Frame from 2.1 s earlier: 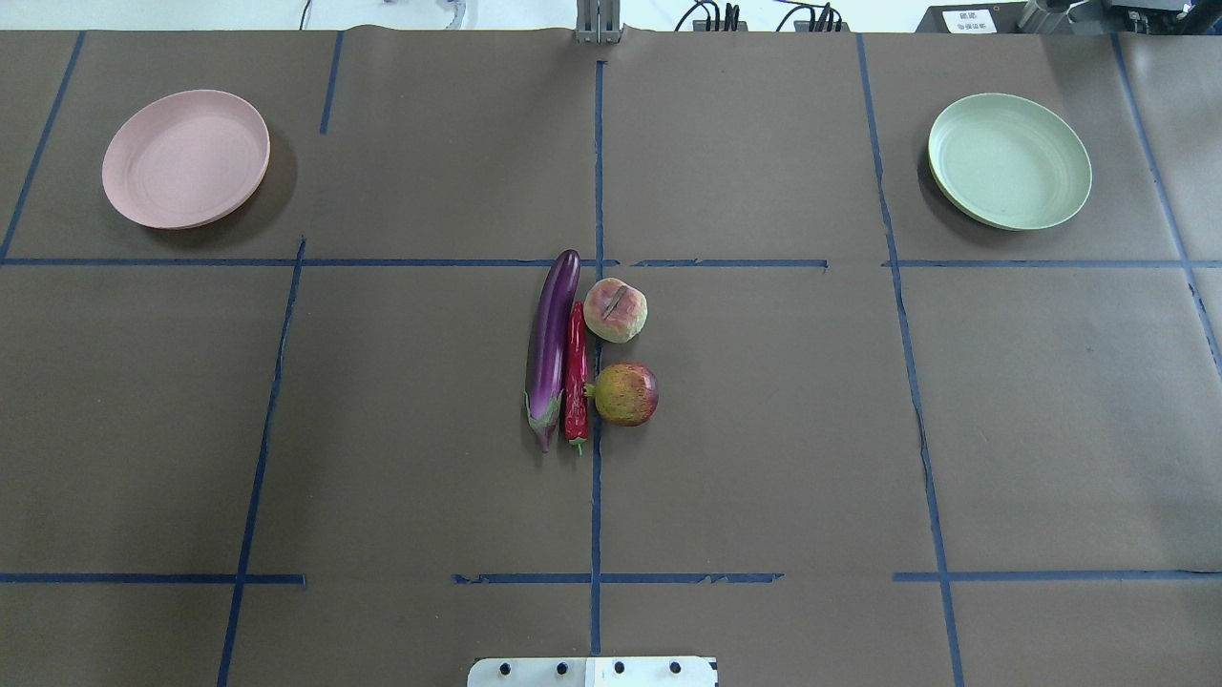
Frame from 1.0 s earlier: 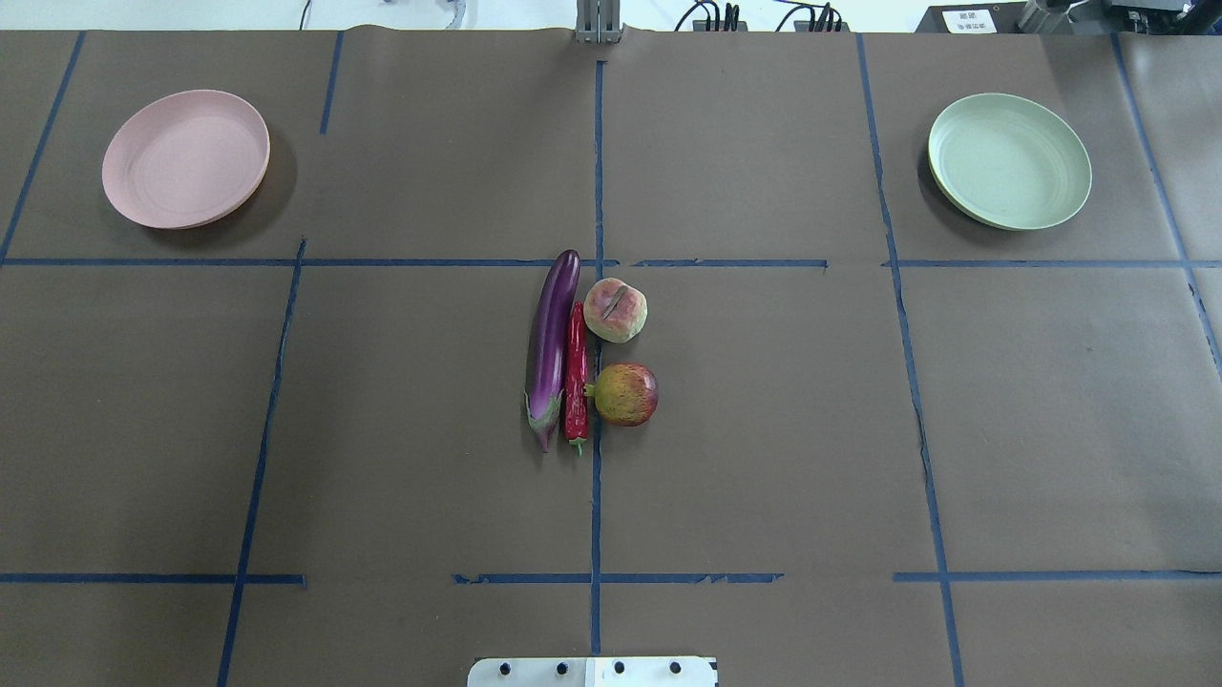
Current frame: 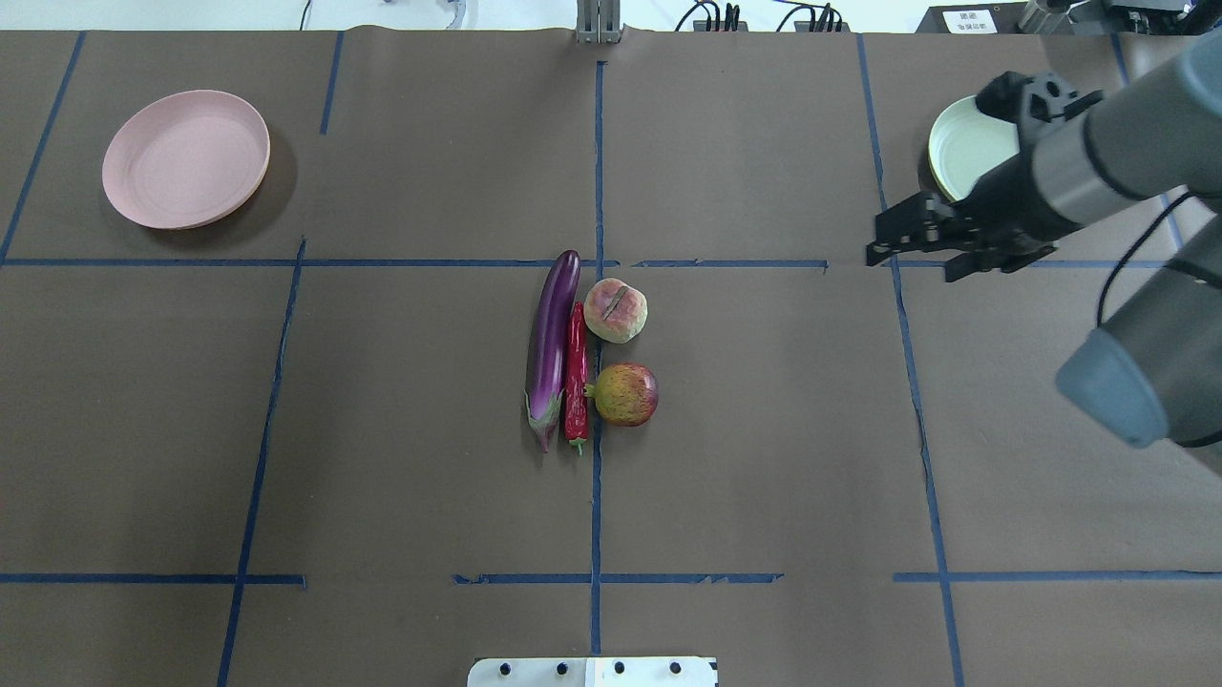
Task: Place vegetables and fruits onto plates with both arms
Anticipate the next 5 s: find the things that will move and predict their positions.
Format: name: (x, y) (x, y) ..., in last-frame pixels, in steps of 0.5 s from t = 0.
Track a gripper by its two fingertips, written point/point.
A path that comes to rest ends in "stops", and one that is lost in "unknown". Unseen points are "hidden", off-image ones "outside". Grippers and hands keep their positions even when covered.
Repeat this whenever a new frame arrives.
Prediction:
red-green pomegranate: (624, 393) (624, 393) (624, 393) (624, 393) (624, 393) (672, 376) (769, 328) (924, 224) (1033, 151) (1065, 147) (1069, 162)
robot's left gripper: outside outside outside outside outside outside outside outside outside (176, 272)/(235, 279) (403, 319)/(468, 329)
robot's right gripper: (871, 259)/(943, 273) (672, 309)/(748, 319) (600, 329)/(674, 337) (593, 370)/(665, 376) (594, 387)/(664, 392) (609, 382)/(668, 386) (732, 329)/(797, 331) (906, 210)/(970, 201) (1018, 138)/(1079, 126) (1033, 141)/(1093, 129) (1004, 127)/(1072, 114)

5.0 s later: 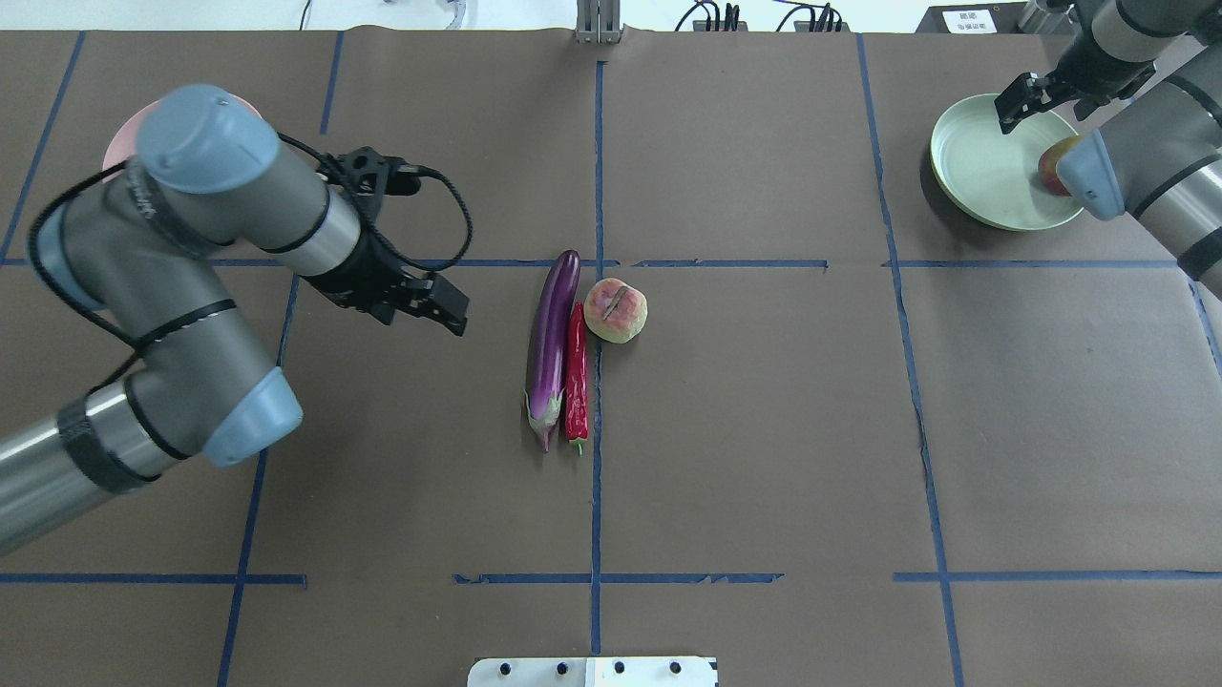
purple eggplant: (552, 345) (552, 345) (552, 345) (544, 333) (475, 287) (295, 198) (168, 141) (165, 147) stops
robot's left gripper: (391, 317)/(457, 327) (489, 326)/(552, 334) (513, 352)/(567, 363) (521, 355)/(553, 362) (470, 270)/(493, 272) (244, 151)/(266, 151) (150, 160)/(183, 161) (126, 150)/(195, 151) (130, 144)/(198, 144) (130, 144)/(200, 144) (159, 145)/(227, 140)
robot's right gripper: (1004, 128)/(1073, 115) (1004, 128)/(1073, 116) (1000, 132)/(1070, 121) (998, 134)/(1067, 123) (958, 137)/(1028, 131) (808, 209)/(877, 220) (706, 290)/(776, 308) (664, 311)/(734, 328) (612, 301)/(680, 324) (590, 284)/(655, 308) (581, 290)/(645, 313)

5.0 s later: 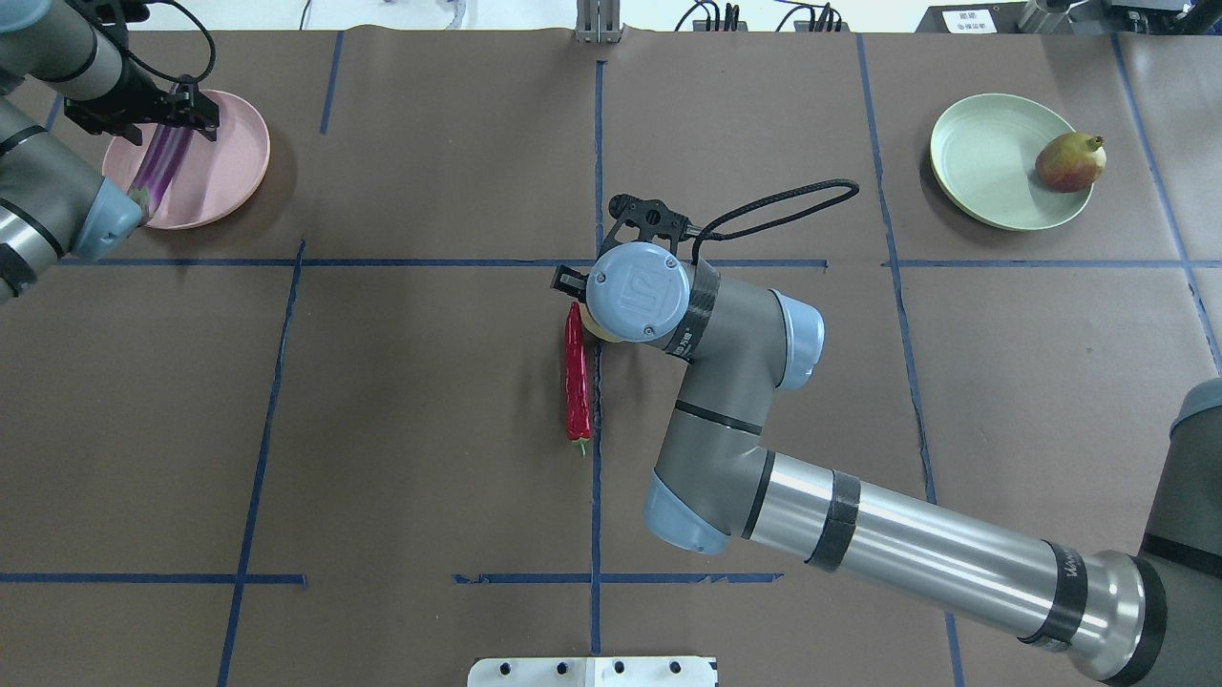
red chili pepper: (577, 378) (577, 378) (577, 378) (577, 378) (577, 378) (575, 374) (570, 365) (501, 286) (385, 215) (263, 144) (208, 139)
pale pink peach: (615, 309) (661, 281) (774, 221) (898, 168) (986, 132) (1008, 159) (997, 164) stops
robot's left gripper: (154, 143)/(222, 139) (301, 218)/(365, 205) (474, 323)/(539, 307) (539, 380)/(606, 374) (543, 393)/(605, 397) (555, 400)/(596, 403) (565, 399)/(582, 400) (501, 318)/(518, 318) (314, 164)/(332, 164) (179, 115)/(197, 118) (155, 128)/(211, 138)
robot's right gripper: (581, 290)/(645, 312) (611, 290)/(666, 307) (756, 194)/(815, 200) (905, 127)/(967, 124) (963, 135)/(1025, 128) (978, 147)/(1042, 134) (972, 142)/(1044, 126) (967, 131)/(1039, 114) (975, 149)/(1050, 135) (994, 176)/(1071, 164) (988, 192)/(1063, 180)

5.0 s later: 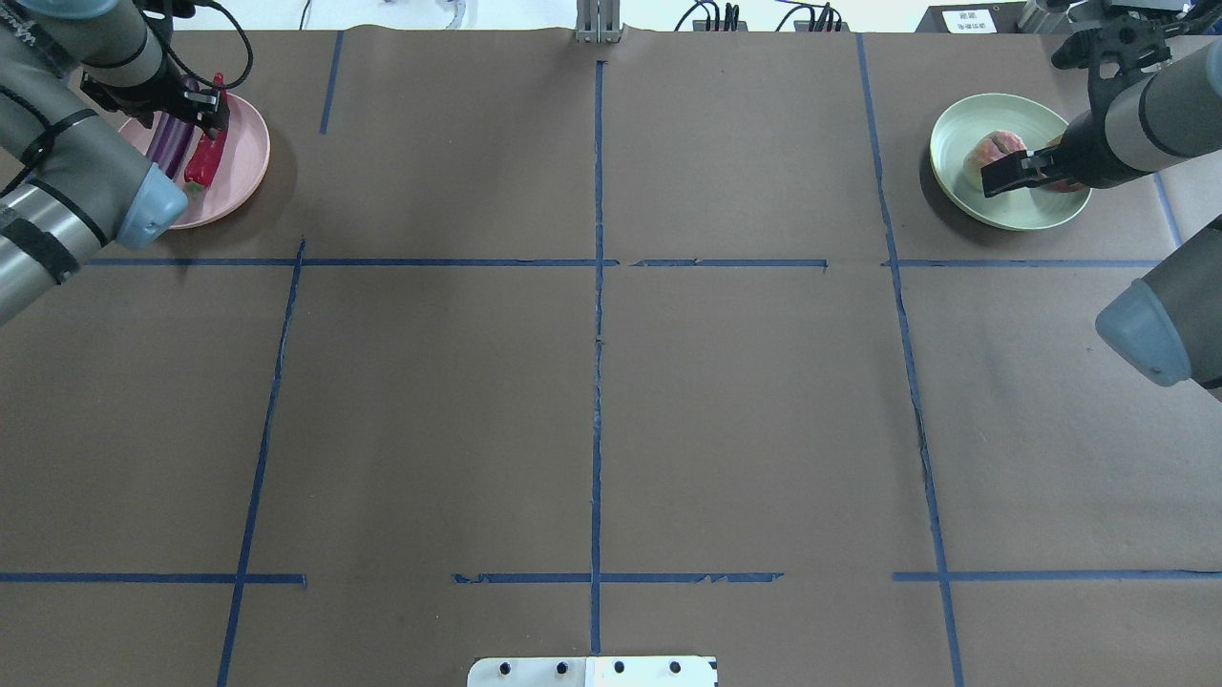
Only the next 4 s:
robot's left gripper: (155, 126)/(209, 136) (100, 152)/(173, 162) outside outside outside outside outside stops
robot's right gripper: (988, 189)/(1064, 177) (1013, 243)/(1085, 235) (1138, 222)/(1216, 212) outside outside outside outside stops

